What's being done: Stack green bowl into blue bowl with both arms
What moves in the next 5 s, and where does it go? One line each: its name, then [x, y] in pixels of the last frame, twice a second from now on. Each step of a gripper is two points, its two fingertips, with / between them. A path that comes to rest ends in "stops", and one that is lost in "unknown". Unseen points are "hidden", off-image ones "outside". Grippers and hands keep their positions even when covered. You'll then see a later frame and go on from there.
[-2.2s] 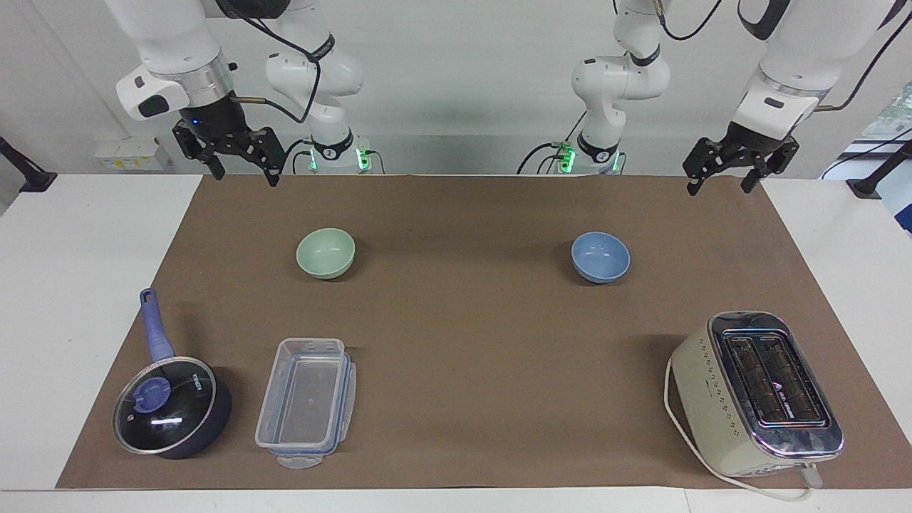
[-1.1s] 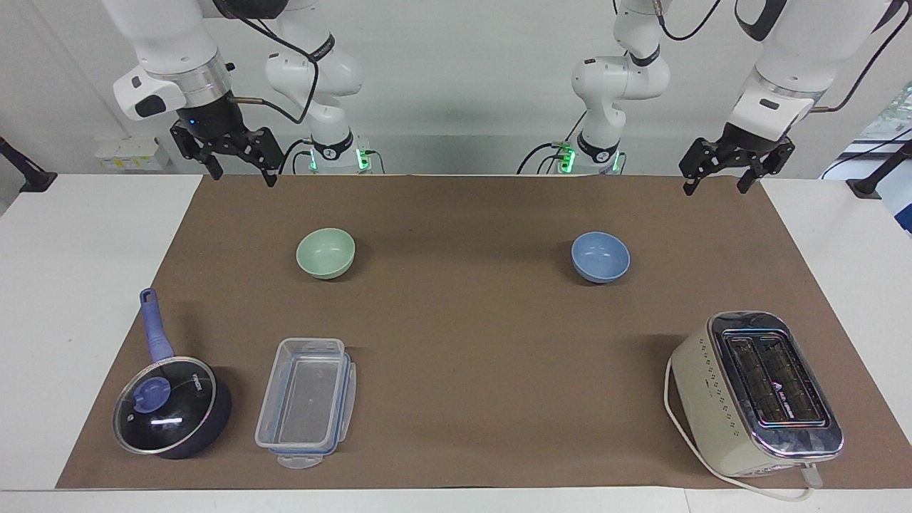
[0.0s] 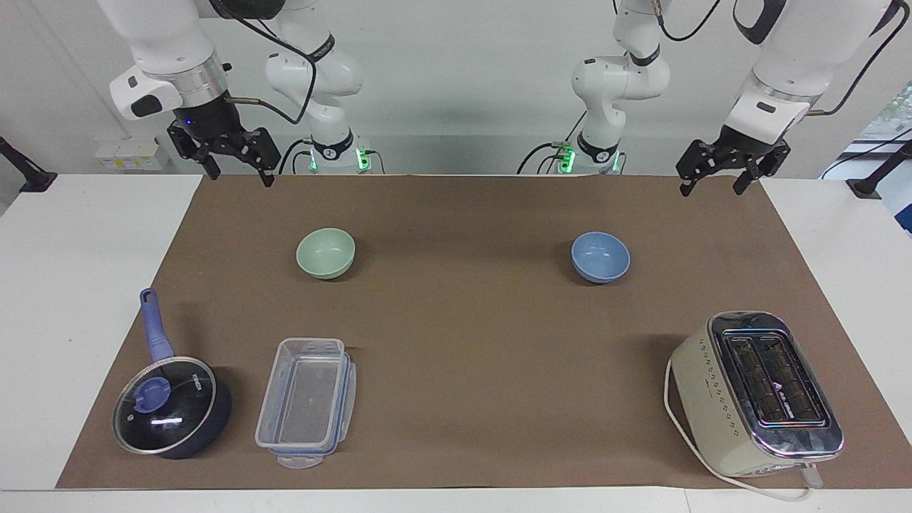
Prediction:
robot's left gripper: [689, 191]/[738, 189] [688, 191]/[737, 189] [690, 197]/[738, 196] [682, 210]/[728, 211] [669, 228]/[713, 228] [646, 249]/[688, 250] [627, 260]/[666, 262] [606, 267]/[642, 269] [612, 274]/[630, 275] [617, 273]/[624, 274] [629, 267]/[633, 267]

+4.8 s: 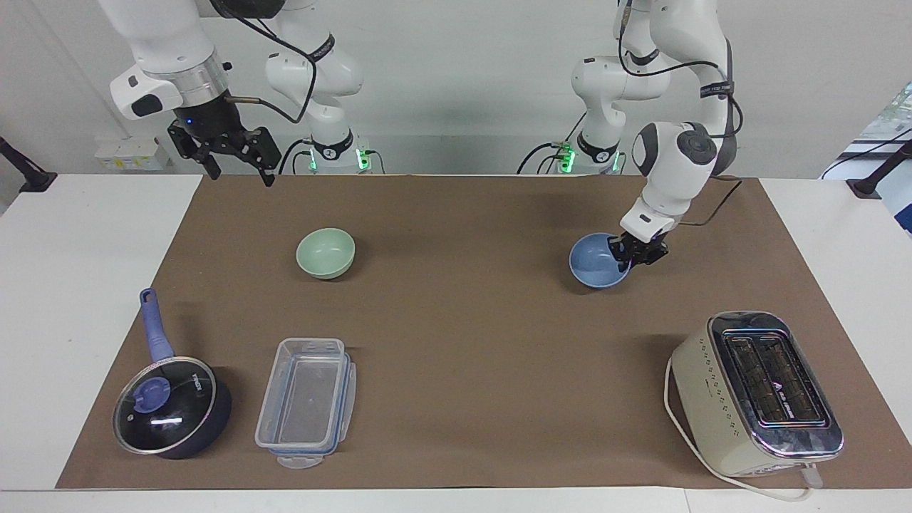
blue bowl: [598, 261] [618, 238] [617, 221] [577, 222] [521, 230] [488, 234] stops
robot's left gripper: [623, 271]/[627, 272] [644, 250]/[649, 250] [645, 232]/[650, 232] [600, 230]/[605, 230] [542, 236]/[546, 236] [509, 246]/[513, 246] [494, 243]/[498, 243] [492, 244]/[513, 244] [514, 235]/[553, 233] [575, 235]/[617, 235] [661, 228]/[707, 231]

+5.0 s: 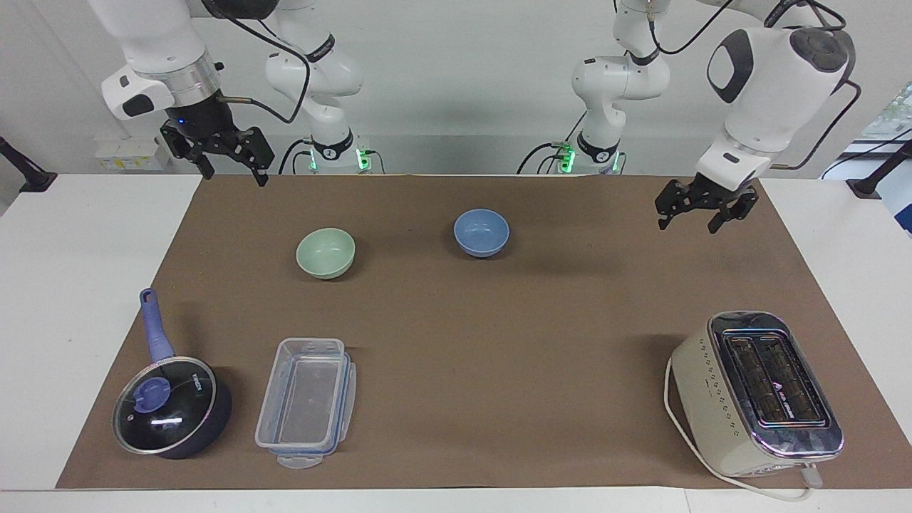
robot's left gripper: [666, 226]/[713, 228] [693, 189]/[745, 191] [695, 185]/[747, 187] [704, 185]/[755, 186] stops
robot's right gripper: [211, 175]/[262, 181] [211, 175]/[262, 181] [211, 175]/[262, 181] [211, 175]/[262, 181] [211, 175]/[262, 181] [211, 175]/[262, 181] [215, 185]/[264, 191] [240, 225]/[285, 231] [273, 252]/[312, 254] [282, 257]/[319, 258] [288, 261]/[324, 260]

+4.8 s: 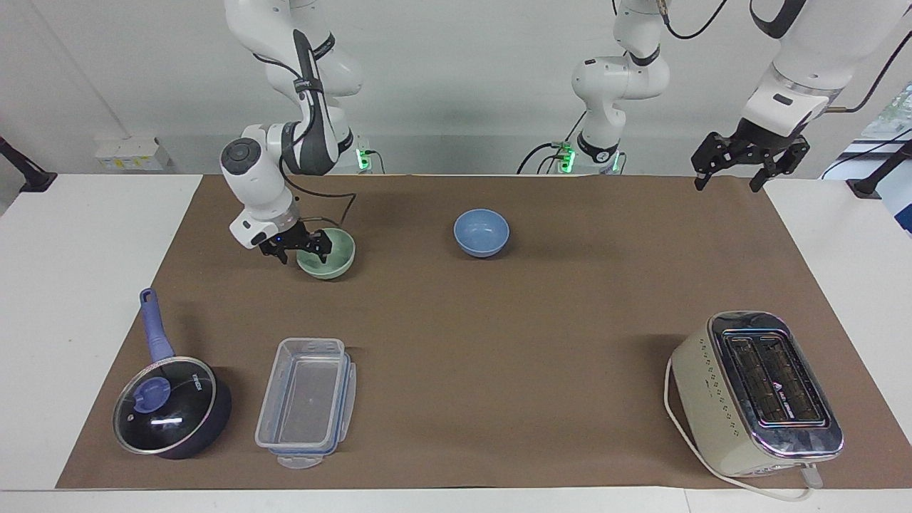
green bowl: [325, 254] [329, 254] [335, 251] [370, 230] [422, 210] [470, 207] [483, 213] [483, 220] [482, 227] stops
robot's right gripper: [286, 262]/[323, 261] [296, 262]/[320, 261] [308, 257]/[311, 256] [337, 236]/[340, 236] [397, 217]/[400, 216] [447, 211]/[449, 210] [456, 217]/[458, 217] [456, 225]/[458, 225] [455, 228]/[460, 228] [450, 228]/[472, 225] [425, 216]/[459, 213]

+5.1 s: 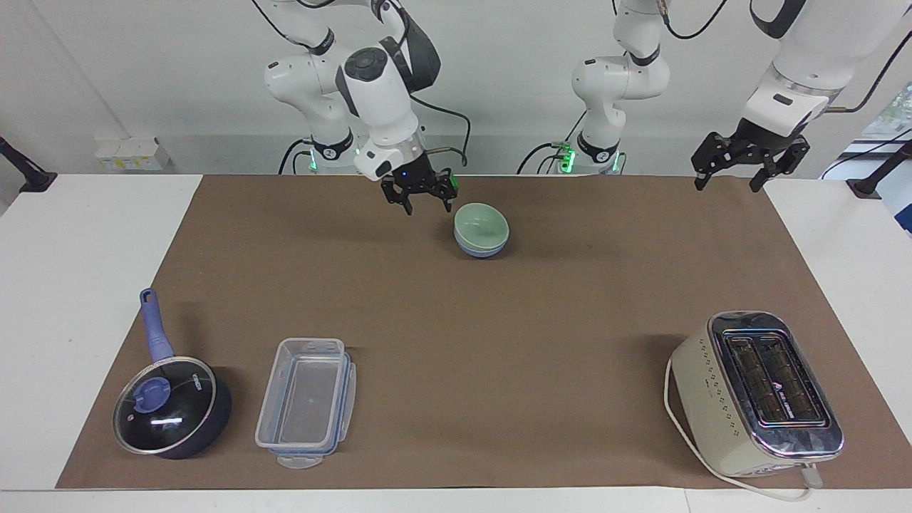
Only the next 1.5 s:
robot's right gripper: [411, 212]/[447, 209] [315, 195]/[360, 194] [248, 177]/[300, 182] [219, 169]/[272, 175]

